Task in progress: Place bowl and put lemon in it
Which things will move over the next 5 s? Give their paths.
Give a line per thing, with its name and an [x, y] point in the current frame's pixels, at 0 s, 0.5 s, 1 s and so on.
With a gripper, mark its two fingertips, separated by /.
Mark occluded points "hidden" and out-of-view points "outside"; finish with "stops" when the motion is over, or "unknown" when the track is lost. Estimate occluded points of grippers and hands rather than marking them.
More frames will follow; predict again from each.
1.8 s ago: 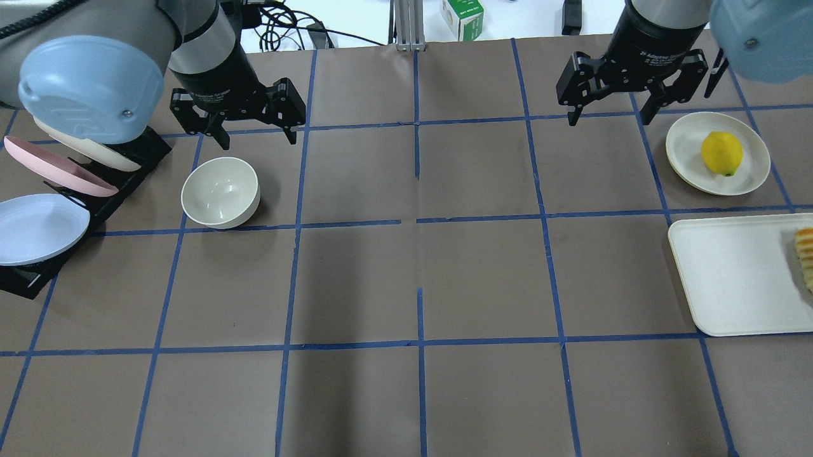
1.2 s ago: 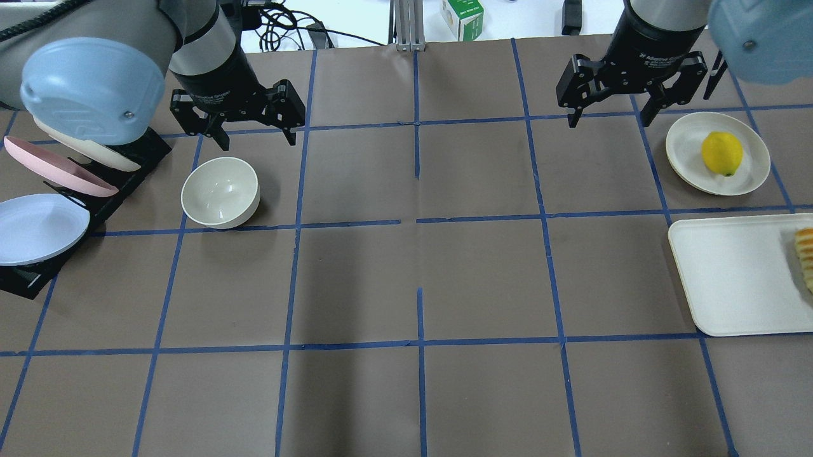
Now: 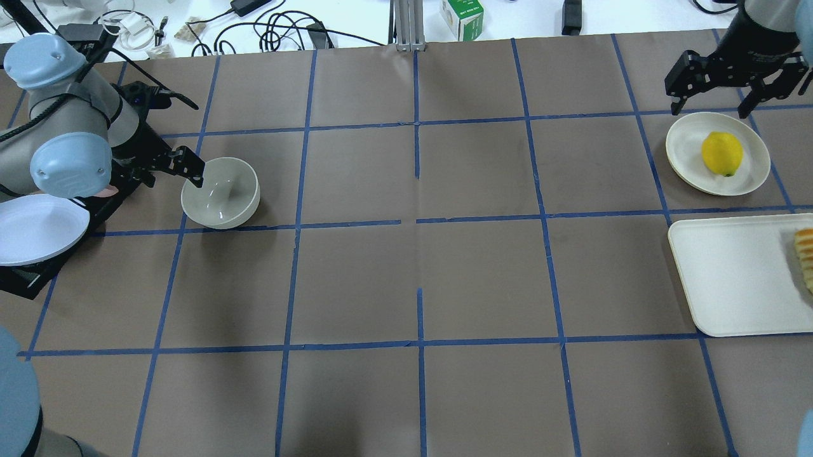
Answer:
white bowl: [221, 193] [221, 193] [230, 193] [273, 170] [328, 156] [383, 174] [411, 197] [417, 208] stops
yellow lemon: [722, 152] [722, 152] [722, 152] [722, 154] [723, 155] [724, 155] [732, 148] [712, 130] [632, 119] [544, 142] [455, 165]
robot's left gripper: [157, 183]/[201, 183] [173, 202]/[210, 202] [198, 199]/[200, 198] [215, 172]/[215, 172] [310, 167]/[310, 167] [367, 191]/[367, 191] [380, 218]/[380, 218] [355, 198]/[386, 190] [289, 160]/[336, 149] [212, 139]/[273, 131] [194, 138]/[258, 131]
robot's right gripper: [675, 110]/[738, 113] [710, 120]/[765, 118] [716, 139]/[764, 135] [708, 146]/[754, 141] [702, 153]/[747, 149] [708, 155]/[739, 153] [720, 143]/[753, 141] [698, 123]/[734, 123] [610, 109]/[647, 110] [498, 132]/[535, 135] [421, 162]/[456, 167]

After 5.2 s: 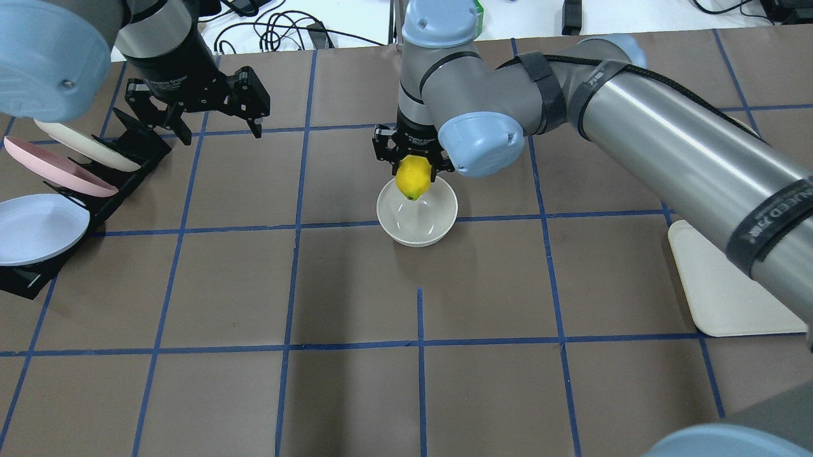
yellow lemon: [413, 176] [414, 193] [415, 205] stops
robot's right gripper: [398, 172]/[432, 178] [398, 191]/[430, 197] [400, 202]/[431, 207] [400, 203]/[430, 208] [400, 206]/[430, 211] [400, 207]/[434, 212] [399, 201]/[442, 208] [428, 166]/[477, 177] [512, 133]/[565, 143] [573, 125]/[634, 138] [579, 130]/[647, 140]

